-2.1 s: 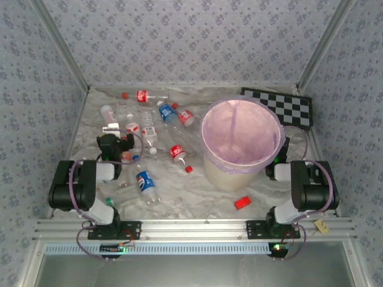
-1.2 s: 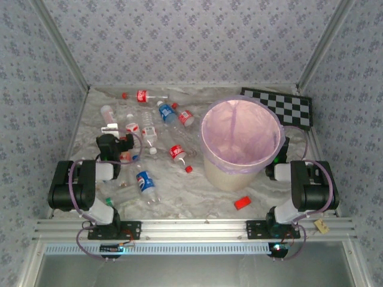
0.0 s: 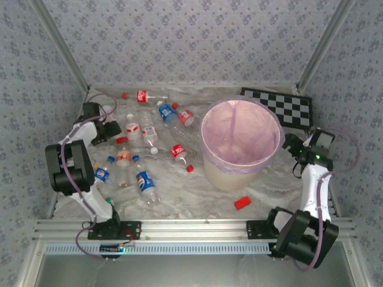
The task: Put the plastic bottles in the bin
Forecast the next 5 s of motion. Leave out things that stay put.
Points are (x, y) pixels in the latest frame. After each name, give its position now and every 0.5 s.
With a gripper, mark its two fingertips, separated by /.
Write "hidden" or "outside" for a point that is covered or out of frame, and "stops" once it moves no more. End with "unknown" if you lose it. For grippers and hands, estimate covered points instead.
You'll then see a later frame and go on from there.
white bottle with red cap: (112, 122) (111, 122) (110, 121) (117, 103) (161, 110) (167, 112) (171, 108) (193, 97) (242, 100) (237, 121) (232, 142)
robot's left gripper: (99, 138)/(114, 130) (105, 132)/(117, 126) (108, 129)/(114, 125) (122, 106)/(128, 103) (166, 122)/(171, 121) (169, 121)/(173, 120) (169, 120)/(175, 118) (139, 126)/(154, 124) (119, 131)/(136, 125) (120, 140)/(136, 135) (120, 142)/(136, 138)
robot's right gripper: (286, 141)/(304, 155) (292, 130)/(308, 145) (307, 108)/(322, 124) (246, 77)/(261, 79) (170, 109)/(184, 103) (166, 111)/(177, 107) (166, 108)/(173, 105) (190, 86)/(198, 84) (242, 104)/(251, 103) (238, 137)/(246, 135) (227, 156)/(237, 153)

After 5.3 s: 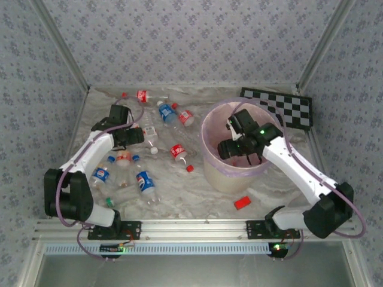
water bottle with red-and-white label: (133, 132) (133, 132) (133, 132) (132, 131) (158, 138) (184, 144) (189, 156) stops
water bottle with red-and-white label: (149, 132) (150, 132) (150, 132) (150, 132) (148, 132) (146, 133) (141, 133) (139, 133) (144, 129) (153, 122) (162, 115)
cola bottle with red label: (176, 150) (176, 150) (176, 150) (176, 150) (169, 151) (163, 151) (157, 151) (161, 151) stops
blue-label bottle with white cap: (170, 118) (170, 118) (170, 118) (170, 118) (168, 116) (167, 113) (167, 110) (168, 108) stops
cola bottle with red label: (188, 120) (188, 120) (188, 120) (188, 120) (190, 119) (192, 119) (200, 111) (206, 104) hidden hidden hidden
robot's left gripper: (119, 139)/(137, 136) (126, 140)/(142, 138) (127, 145)/(141, 143) (128, 140)/(138, 139) (146, 118)/(156, 117) (159, 118)/(166, 119) (143, 131)/(157, 129) (130, 136)/(146, 136) (135, 131)/(148, 132) (133, 121)/(145, 122) (147, 114)/(156, 113)
robot's right gripper: (224, 152)/(242, 148) (230, 137)/(252, 132) (232, 124)/(254, 120) (229, 120)/(249, 116) (185, 111)/(203, 104) (175, 98)/(194, 96) (187, 93)/(207, 92) (201, 105)/(221, 102) (214, 105)/(234, 103) (208, 103)/(227, 101) (171, 97)/(189, 94)

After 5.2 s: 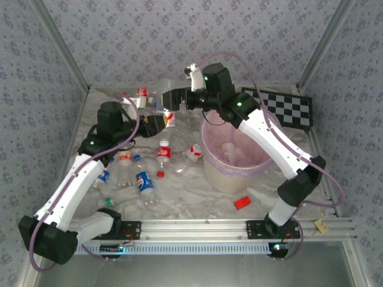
water bottle with red-and-white label: (166, 112) (166, 110) (182, 101) (218, 100) (238, 122) (235, 135) (232, 147) (231, 152) stops
robot's left gripper: (156, 117)/(165, 117) (155, 115)/(163, 114) (141, 118)/(159, 116) (117, 151)/(139, 146) (117, 158)/(137, 154) (115, 160)/(135, 156) (116, 162)/(136, 158) (149, 150)/(168, 150) (181, 152)/(195, 158) (181, 154)/(194, 160) (184, 155)/(193, 160)
robot's right gripper: (163, 98)/(181, 95) (160, 101)/(173, 100) (170, 85)/(179, 83) (219, 87)/(230, 85) (232, 125)/(242, 121) (229, 151)/(239, 147) (223, 154)/(241, 148) (228, 135)/(251, 128) (239, 115)/(262, 111) (242, 111)/(265, 110) (242, 111)/(265, 109)

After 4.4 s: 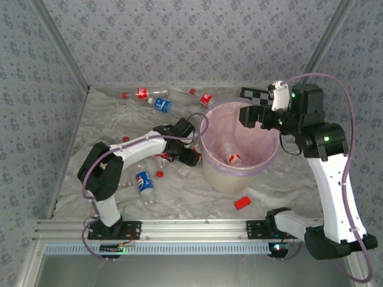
water bottle with red-and-white label: (190, 157) (190, 157) (181, 136) (150, 110) (156, 100) (158, 97) (178, 88) (217, 93) (236, 128) (232, 143) (230, 146)
robot's left gripper: (181, 154)/(194, 160) (184, 156)/(194, 160) (167, 141)/(176, 144) (143, 124)/(150, 122) (152, 113)/(157, 112) (153, 113)/(159, 111) (146, 123)/(159, 119) (147, 144)/(164, 143) (152, 147)/(170, 149) stops
robot's right gripper: (242, 111)/(265, 109) (242, 111)/(265, 109) (233, 102)/(254, 100) (175, 107)/(192, 98) (160, 104)/(172, 97) (160, 101)/(166, 97) (172, 85)/(178, 82) (223, 87)/(231, 85) (240, 134)/(248, 131) (230, 152)/(238, 149) (224, 154)/(238, 150)

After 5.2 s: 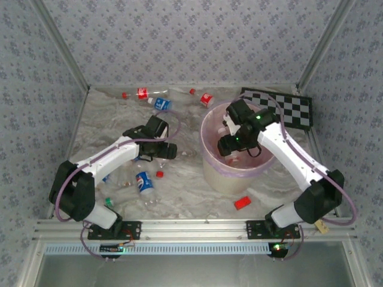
water bottle with red-and-white label: (229, 148) (228, 148) (227, 149) (227, 149) (227, 149) (227, 149) (227, 149) (227, 149) (227, 149) (223, 152) (218, 149)
cola bottle with red label: (163, 151) (163, 151) (164, 149) (164, 132) (166, 111) (171, 112) (183, 105) (211, 101) (238, 134) (237, 148) (234, 149)
bin with pink liner: (239, 145) (239, 145) (239, 145) (239, 145) (239, 145) (239, 145) (239, 145) (239, 145) (239, 146) (236, 149) (229, 147)
robot's left gripper: (153, 148)/(171, 151) (152, 151)/(172, 153) (156, 154)/(169, 155) (159, 131)/(168, 131) (163, 119)/(166, 119) (167, 119)/(169, 119) (156, 119)/(173, 119) (137, 138)/(156, 133) (129, 141)/(149, 138) (123, 153)/(144, 150) (125, 153)/(146, 150)
robot's right gripper: (224, 152)/(241, 146) (233, 139)/(257, 132) (241, 120)/(266, 117) (219, 110)/(239, 105) (173, 110)/(188, 103) (163, 106)/(174, 103) (166, 100)/(174, 97) (213, 86)/(223, 83) (231, 130)/(240, 126) (230, 146)/(238, 143) (225, 146)/(233, 144)

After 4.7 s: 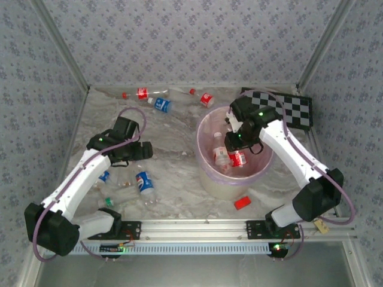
water bottle with red-and-white label: (221, 154) (215, 146) (215, 143) (217, 143) stops
Pepsi bottle with blue cap: (144, 182) (144, 182) (144, 182) (144, 182) (146, 173) (150, 152) (154, 131) (158, 118) (163, 116) (168, 115) (206, 113)
bin with pink liner: (234, 151) (226, 145) (224, 142) (227, 141) stops
robot's left gripper: (124, 153)/(145, 150) (124, 153)/(146, 150) (125, 163)/(148, 160) (126, 177)/(144, 173) (136, 178)/(151, 174) (143, 178)/(155, 175) (148, 152)/(157, 150) (158, 117)/(162, 116) (168, 118)/(172, 118) (161, 118)/(172, 119) (124, 144)/(138, 139)
robot's right gripper: (230, 148)/(237, 146) (223, 142)/(233, 140) (226, 133)/(244, 129) (220, 118)/(242, 114) (220, 117)/(241, 114) (225, 116)/(246, 113) (223, 108)/(241, 105) (177, 99)/(192, 90) (162, 106)/(176, 101) (164, 103)/(172, 100) (199, 76)/(206, 74)

